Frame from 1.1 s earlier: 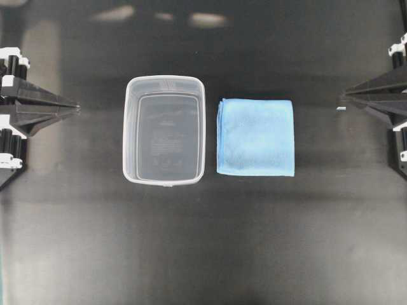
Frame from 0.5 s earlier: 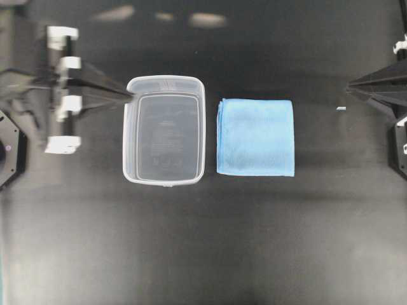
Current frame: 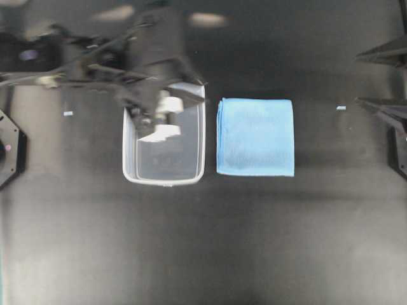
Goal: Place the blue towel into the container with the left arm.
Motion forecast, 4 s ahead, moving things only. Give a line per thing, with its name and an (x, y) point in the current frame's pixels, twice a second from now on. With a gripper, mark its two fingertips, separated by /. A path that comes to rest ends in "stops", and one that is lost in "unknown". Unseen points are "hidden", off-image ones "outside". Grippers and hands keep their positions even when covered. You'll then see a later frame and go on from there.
blue towel: (256, 137) (256, 137) (256, 138) (255, 142) (232, 137) (204, 129) (176, 122) (169, 127) (167, 133)
left gripper: (207, 83)/(205, 100) (227, 97)/(226, 124) (243, 111)/(242, 143) (240, 130)/(240, 140) (214, 127)/(214, 133) (183, 118)/(182, 124) (151, 109)/(150, 115) (150, 97)/(152, 124) (155, 88)/(159, 135)
right gripper: (356, 57)/(355, 100) (358, 58)/(357, 100) (358, 58)/(358, 99) (355, 57)/(355, 97) (357, 56)/(357, 96) (360, 54)/(360, 95) (363, 53)/(363, 94) stops

